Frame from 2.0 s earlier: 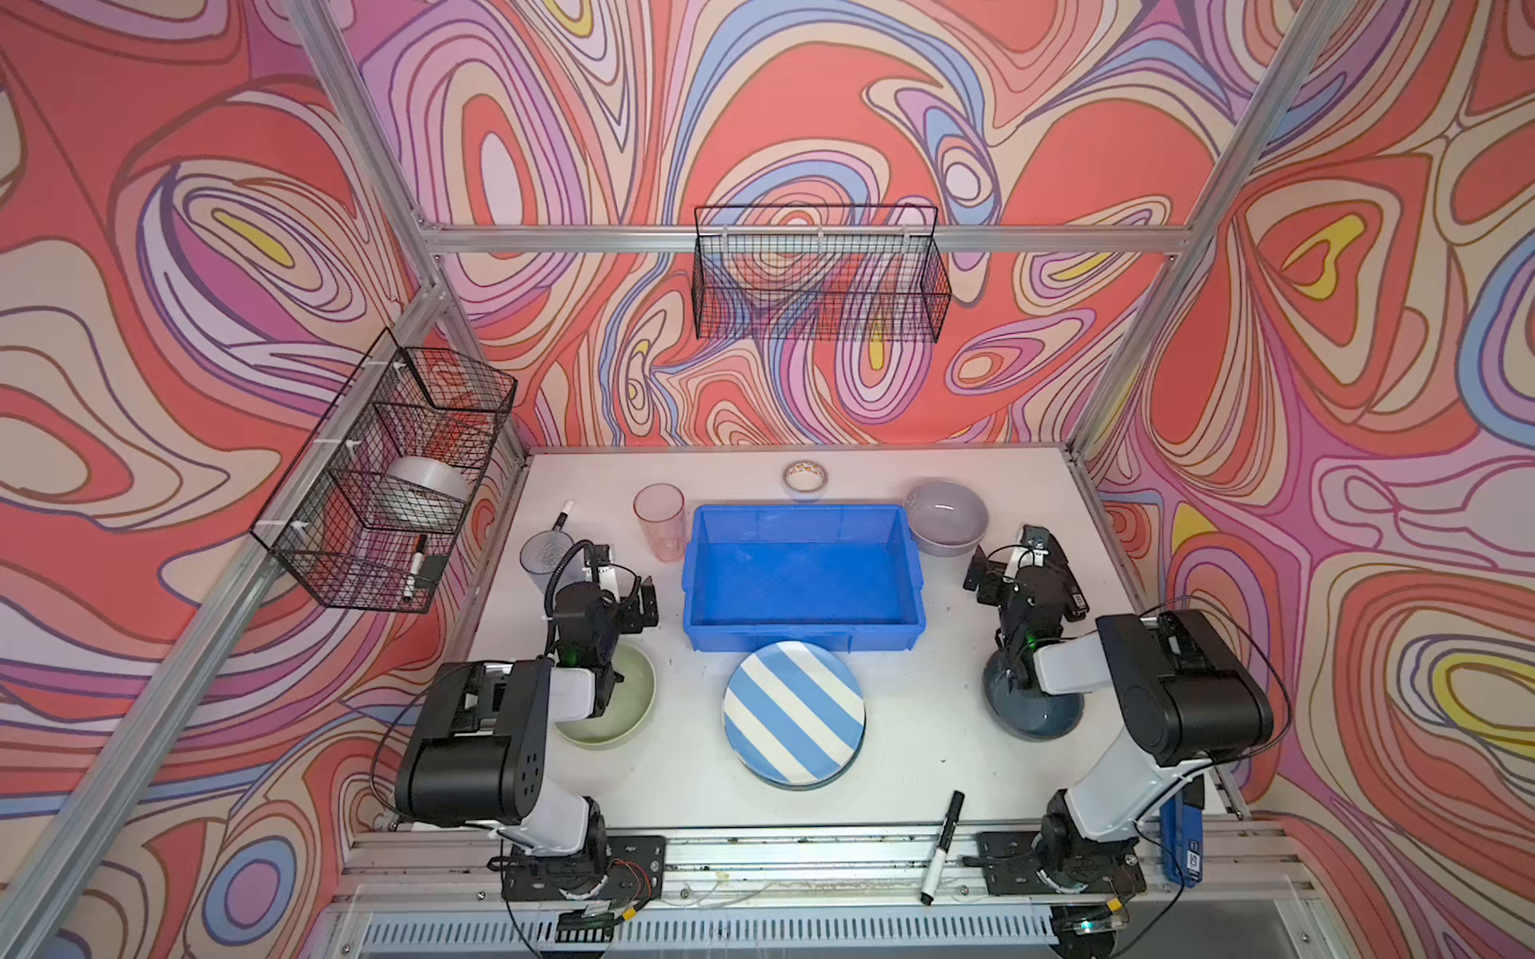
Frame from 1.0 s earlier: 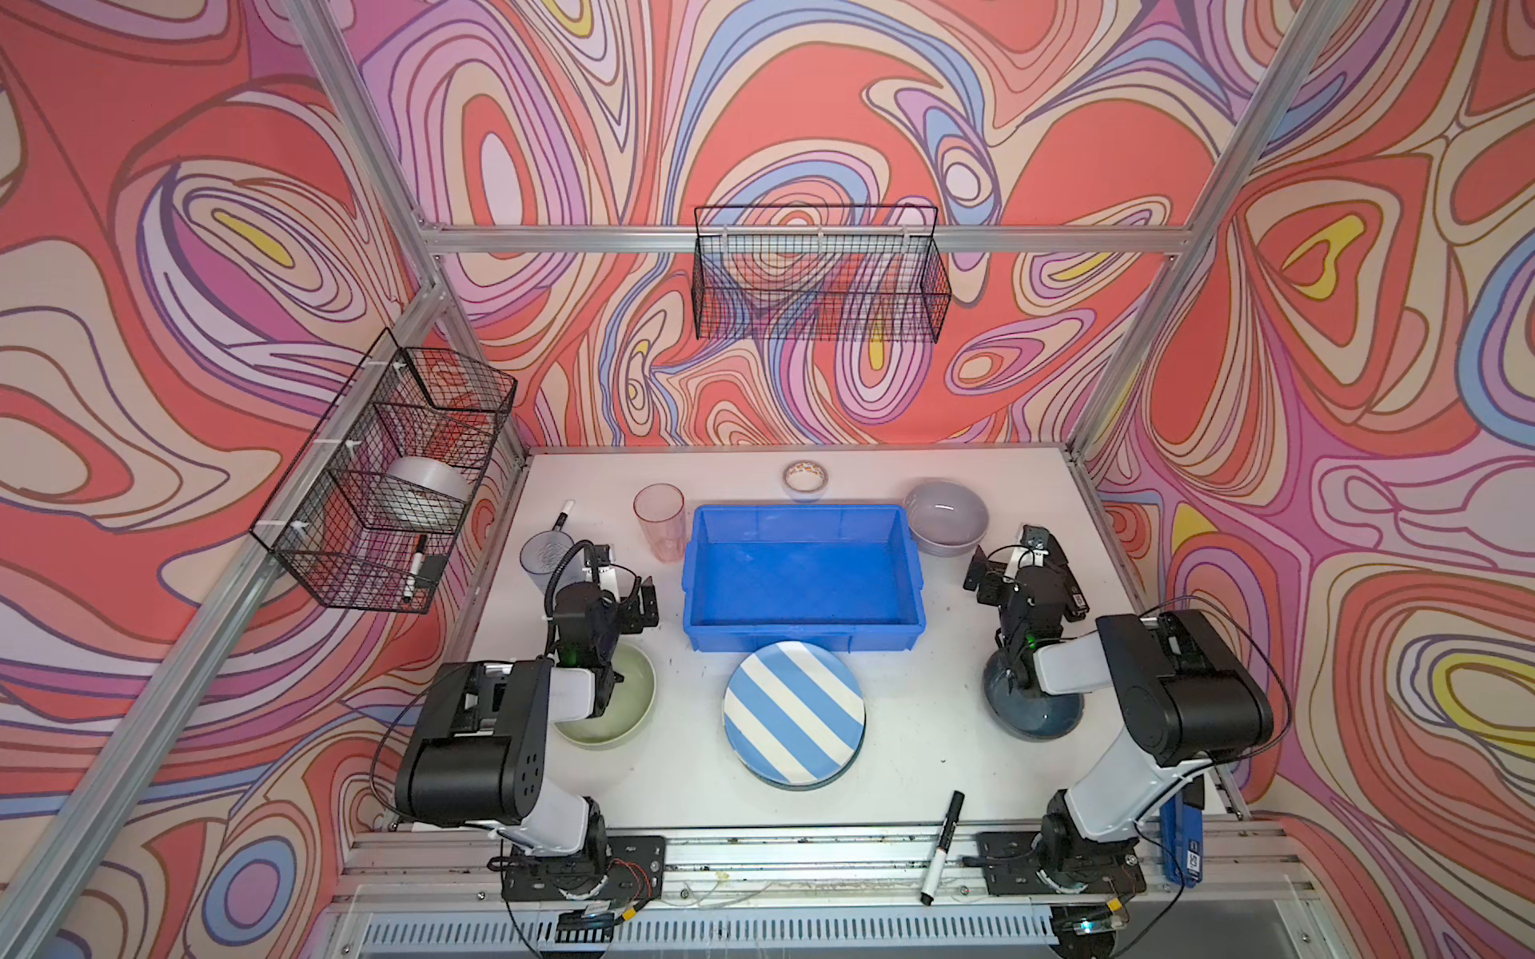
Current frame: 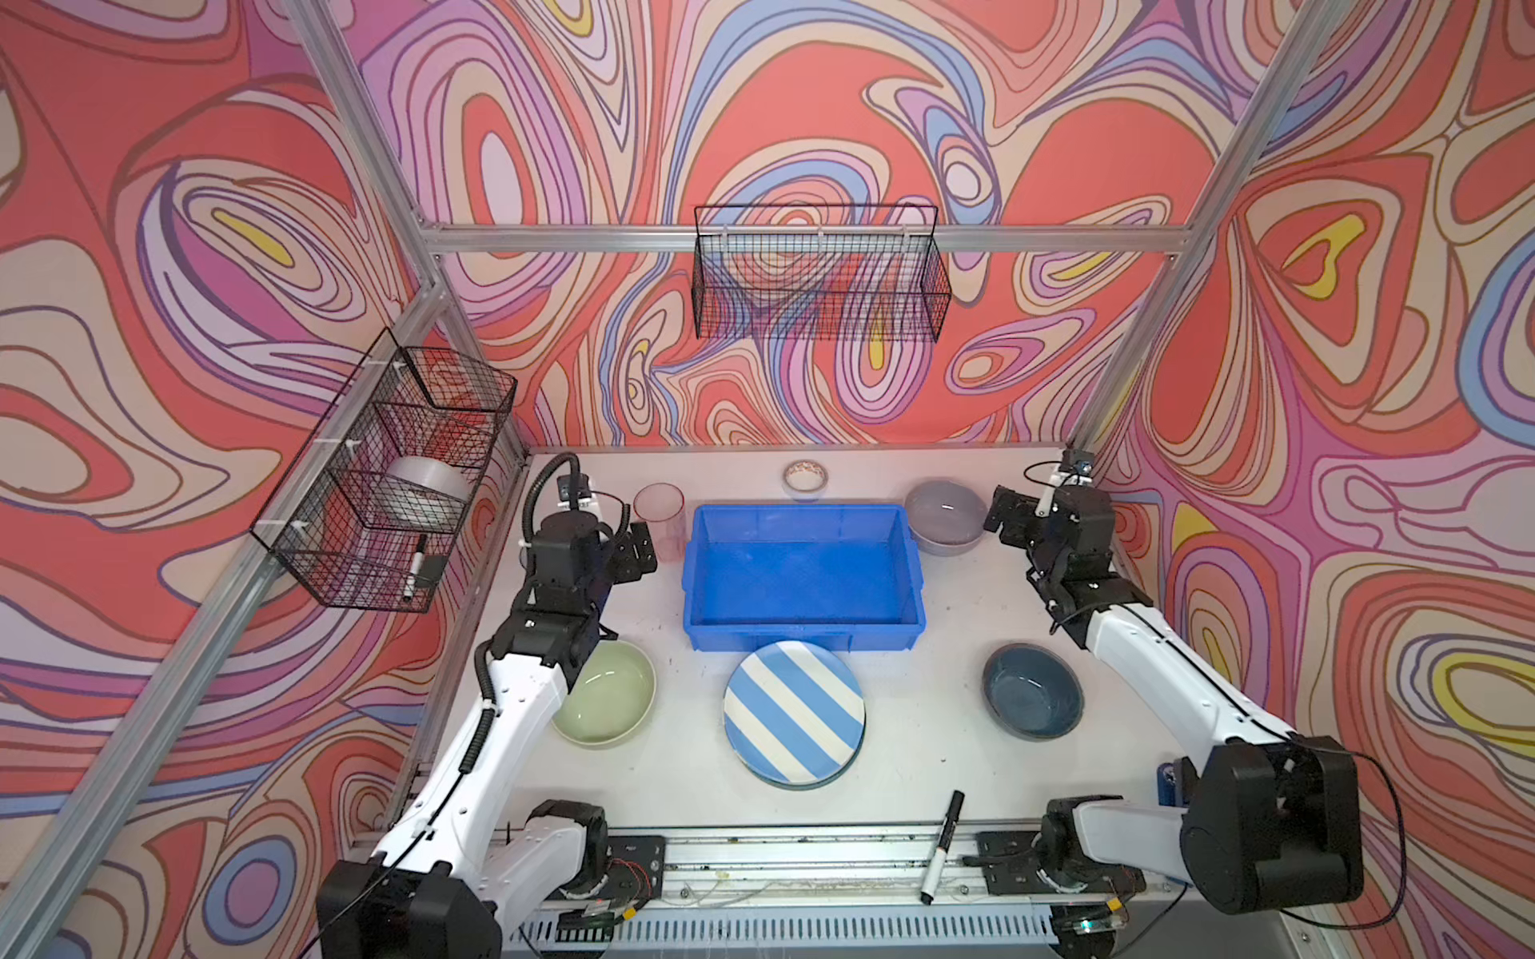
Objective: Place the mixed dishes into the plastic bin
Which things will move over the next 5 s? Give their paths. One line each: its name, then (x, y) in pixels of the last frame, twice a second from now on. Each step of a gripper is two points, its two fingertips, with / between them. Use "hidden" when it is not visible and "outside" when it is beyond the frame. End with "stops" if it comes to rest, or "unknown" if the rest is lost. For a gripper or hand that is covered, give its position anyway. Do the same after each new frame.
robot's left gripper: (584, 534)/(643, 525) (645, 620)/(690, 614) (693, 702)/(720, 699) (721, 707)/(740, 706) (722, 710)/(734, 709) (726, 711)/(735, 710) stops
robot's right gripper: (997, 491)/(1057, 506) (942, 550)/(981, 563) (880, 636)/(908, 638) (861, 688)/(883, 688) (854, 694)/(872, 694) (853, 695)/(870, 696) (856, 698)/(868, 699) (863, 699)/(873, 699) (863, 698)/(876, 698) (858, 697)/(867, 698) (845, 685)/(848, 685)

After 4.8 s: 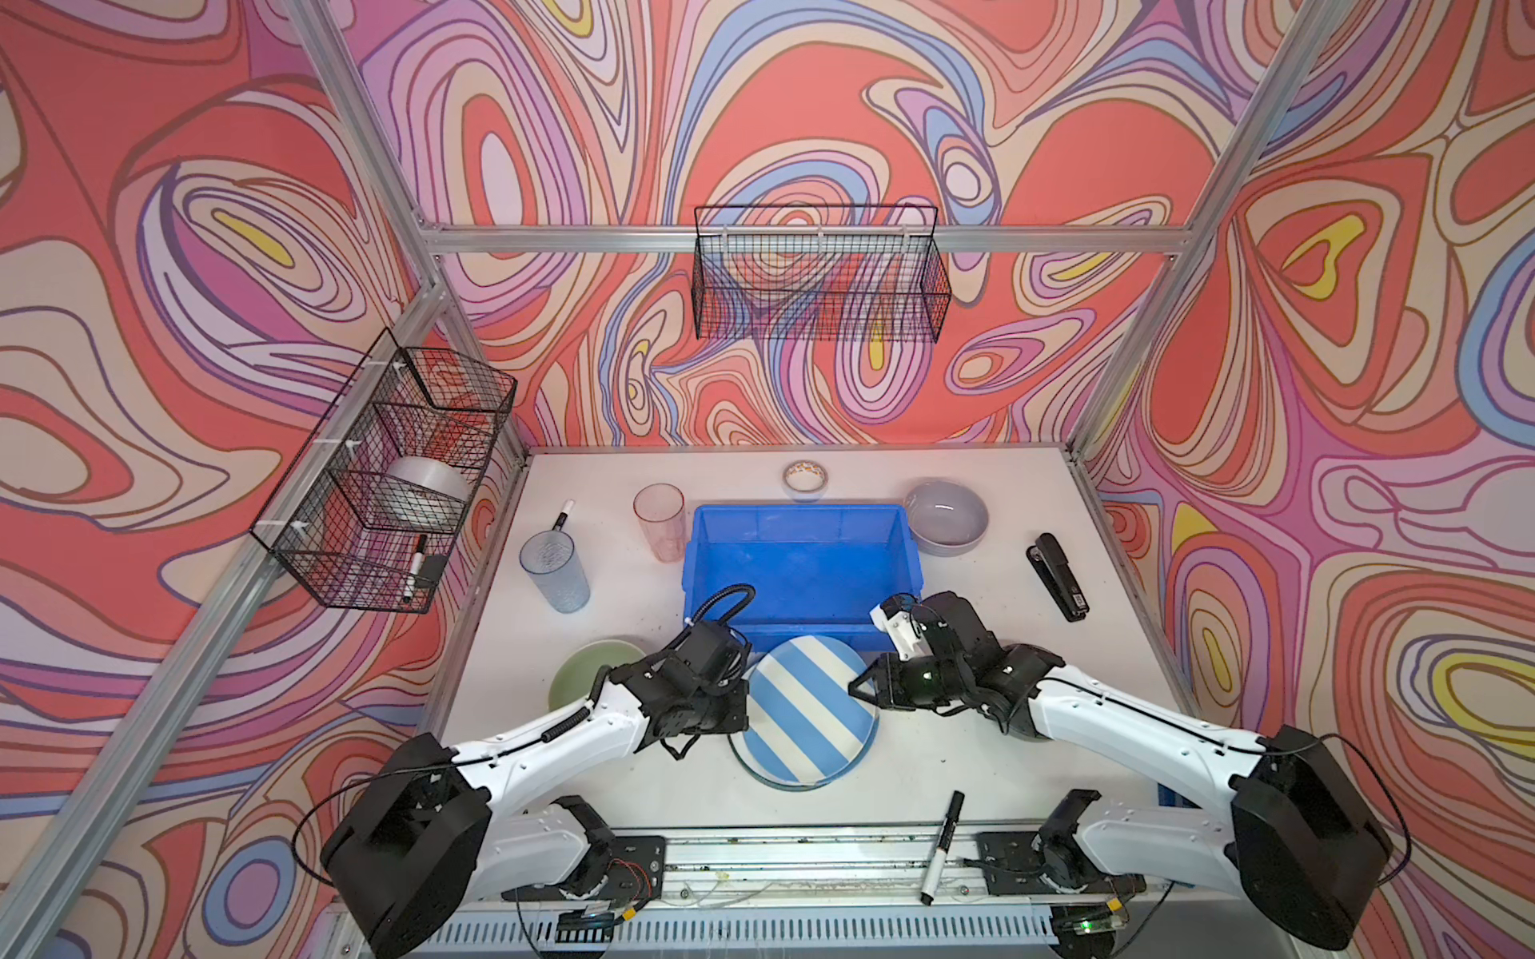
blue and white striped plate: (808, 707) (810, 706) (806, 672) (799, 607) (790, 565) (778, 555) (767, 566) (764, 573) stops
robot's left gripper: (742, 712)/(745, 712) (727, 697)/(745, 696) (680, 651)/(712, 646) (670, 615)/(693, 609) (680, 607)/(693, 604) (690, 606)/(698, 604) (693, 603)/(700, 602) (694, 603)/(701, 602) (695, 603)/(701, 602) (694, 603)/(703, 602) (681, 594)/(702, 591)
robot's right gripper: (849, 690)/(854, 691) (848, 688)/(850, 688) (851, 664)/(853, 664) (835, 587)/(837, 587) (832, 535)/(834, 535) (811, 548)/(812, 549) (800, 561)/(802, 562) (794, 566)/(796, 567) (800, 588)/(814, 593) (803, 592)/(827, 597) (827, 562)/(858, 564)

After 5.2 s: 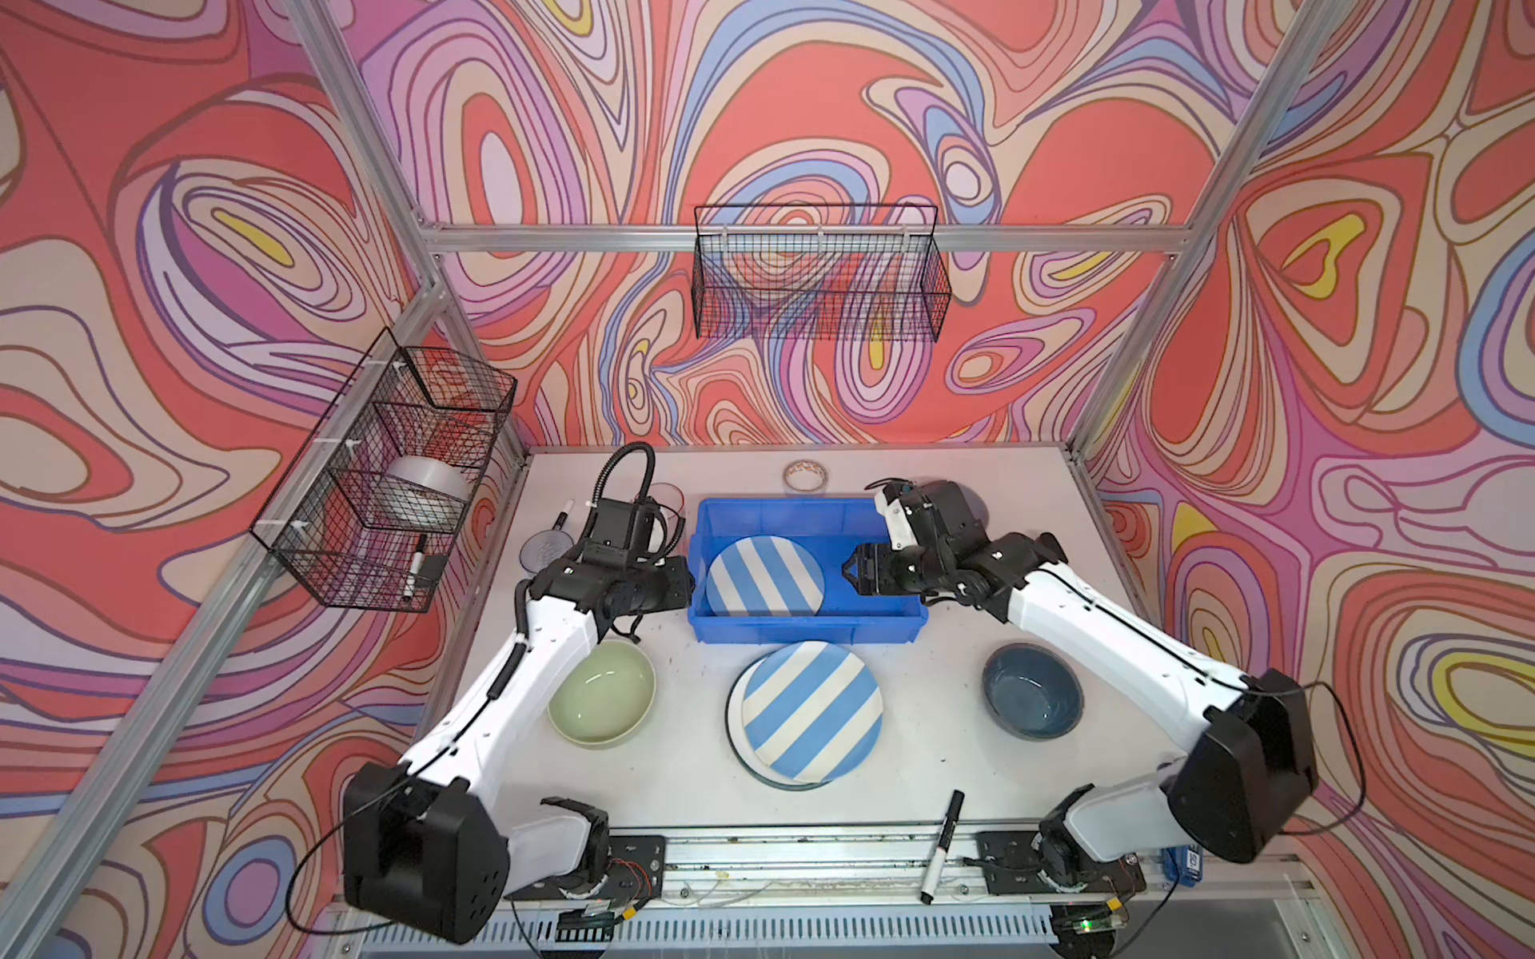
blue and white striped plate: (811, 712) (811, 712) (811, 712) (811, 712) (816, 712) (826, 712) (835, 708) (847, 677) (837, 619) (821, 564) (797, 554)
robot's left gripper: (673, 587)/(696, 584) (694, 663)/(729, 663) (719, 703)/(745, 704) (733, 715)/(756, 715) (743, 720)/(765, 719) (759, 718)/(780, 719) (753, 713)/(782, 714) (715, 645)/(749, 643) (689, 608)/(718, 605) stops
robot's right gripper: (845, 571)/(883, 571) (884, 637)/(918, 635) (875, 680)/(900, 682) (873, 689)/(891, 692) (871, 692)/(885, 694) (870, 695)/(879, 697) (878, 683)/(880, 683) (892, 658)/(894, 658) (886, 596)/(888, 596) (860, 545)/(862, 545) (831, 531)/(832, 531)

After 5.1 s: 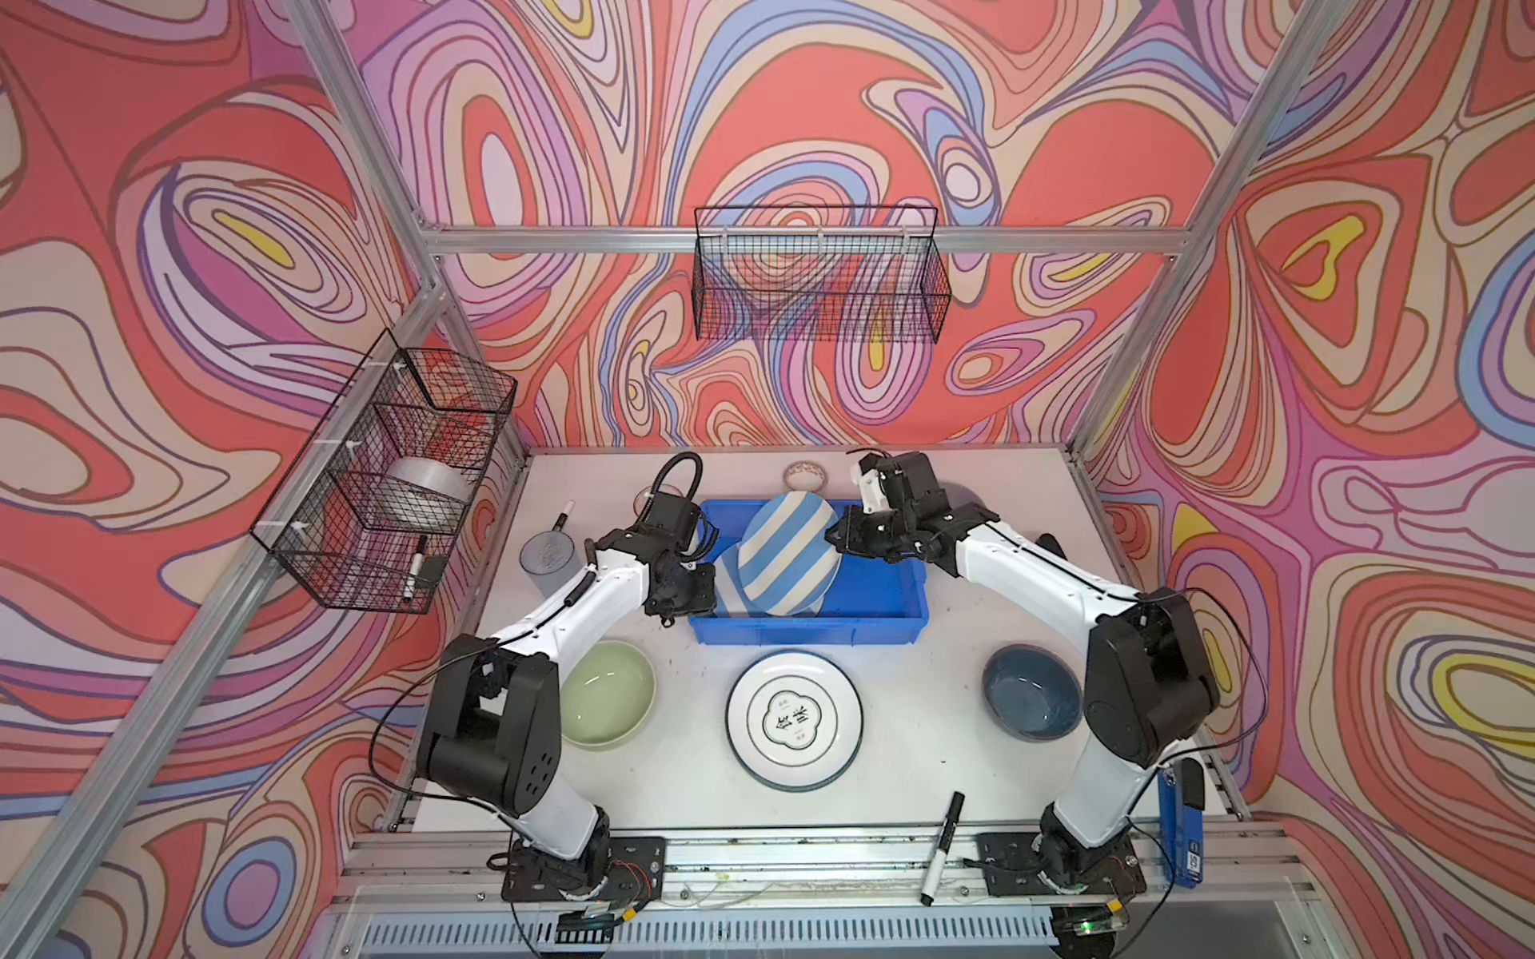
blue and white striped plate: (791, 554) (778, 561) (775, 567) (772, 573) stops
robot's left gripper: (694, 604)/(713, 602) (698, 604)/(717, 602) (699, 605)/(718, 602) (699, 604)/(718, 602) (700, 605)/(720, 602) (701, 604)/(721, 602) (701, 604)/(721, 602) (697, 602)/(724, 599) (683, 601)/(716, 598) (685, 632)/(713, 630) (715, 704)/(736, 706)
robot's right gripper: (827, 534)/(828, 535) (815, 545)/(817, 545) (810, 554)/(814, 555) (810, 568)/(820, 571) (810, 574)/(825, 579) (806, 584)/(829, 589) (801, 584)/(827, 588) (803, 586)/(833, 588) (822, 558)/(855, 559) (851, 605)/(879, 604) (856, 666)/(879, 665)

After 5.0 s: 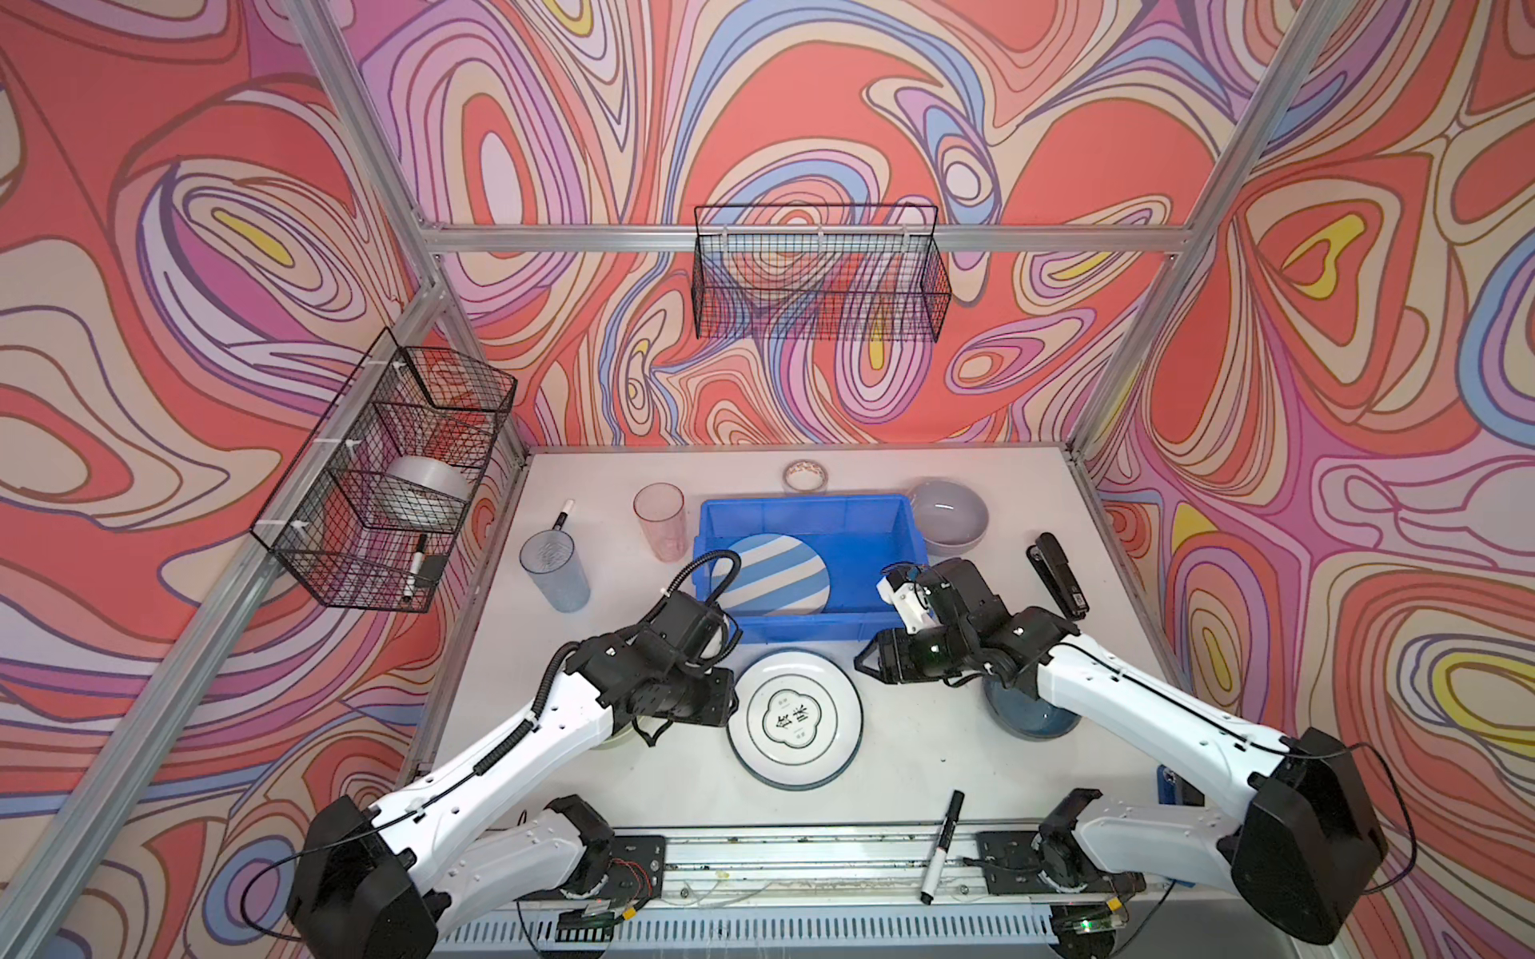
robot's right gripper: (856, 666)/(879, 665) (867, 708)/(886, 709) (861, 712)/(874, 713) (859, 712)/(868, 713) (855, 710)/(863, 711) (856, 710)/(864, 712) (855, 710)/(862, 711) (855, 713)/(861, 715) (851, 711)/(858, 713) (847, 707)/(852, 709) (841, 700)/(844, 702)

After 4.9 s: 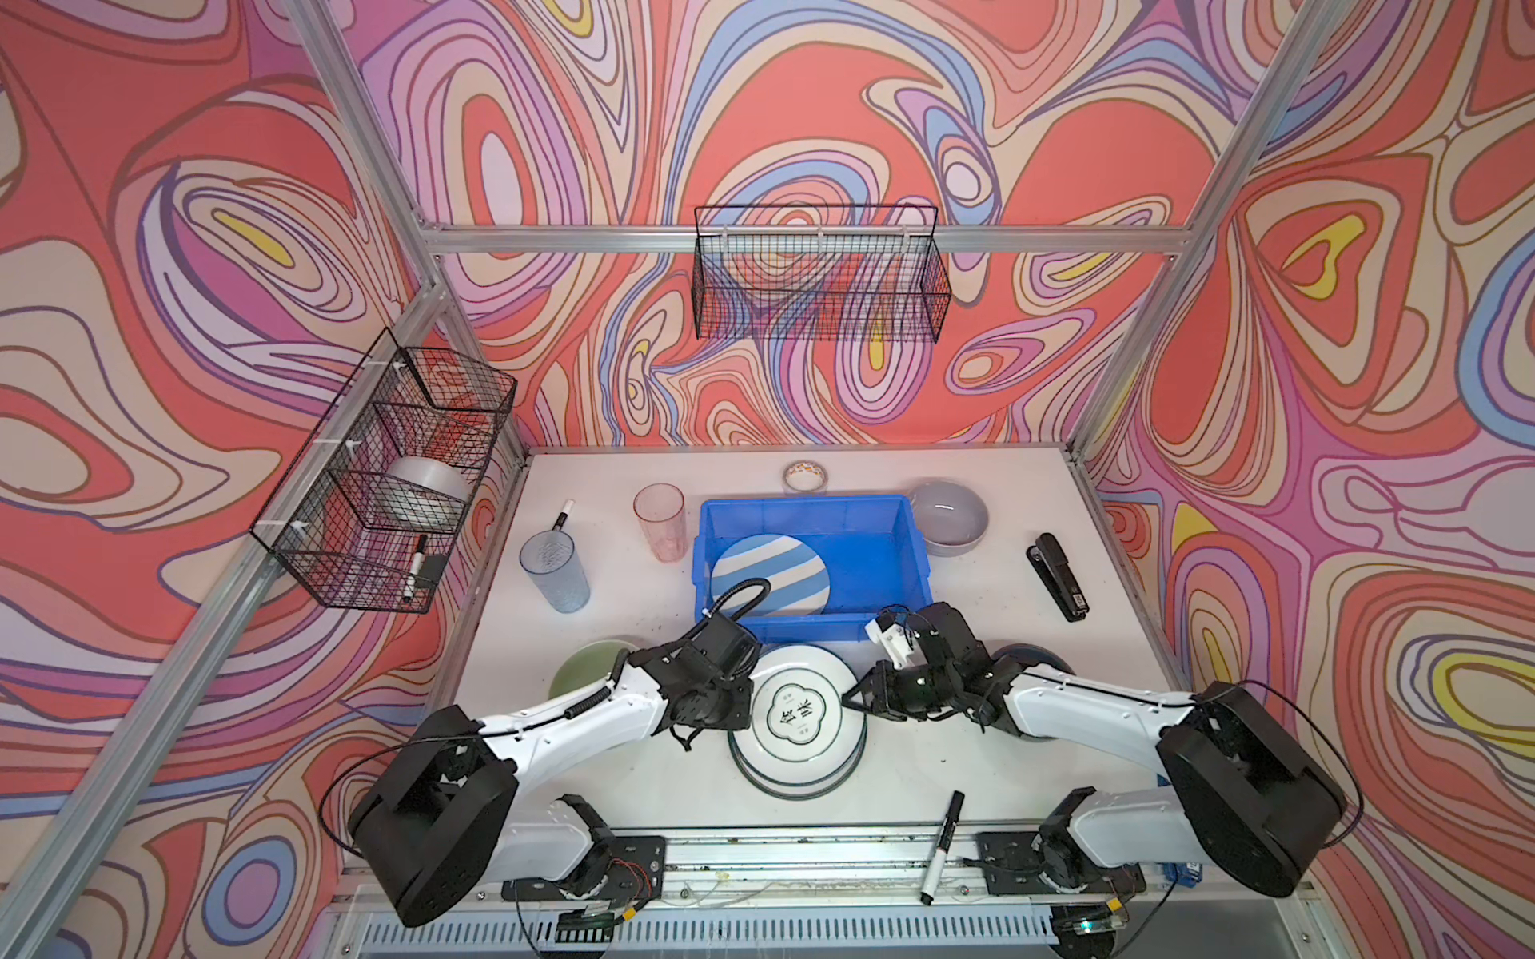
white plate with black emblem: (799, 712) (800, 710) (801, 701) (797, 664) (798, 599) (805, 557) (796, 552) (783, 567) (777, 571) stops
robot's left gripper: (733, 711)/(746, 712) (731, 710)/(750, 711) (715, 683)/(747, 686) (679, 638)/(712, 636) (685, 614)/(709, 612) (694, 607)/(710, 605) stops
robot's right gripper: (842, 701)/(847, 703) (842, 694)/(845, 694) (850, 689)/(853, 689) (842, 648)/(844, 648) (842, 584)/(845, 584) (850, 537)/(853, 538) (835, 551)/(837, 552) (822, 564)/(825, 565) (812, 561)/(820, 564) (809, 566)/(824, 571) (812, 571)/(832, 574)

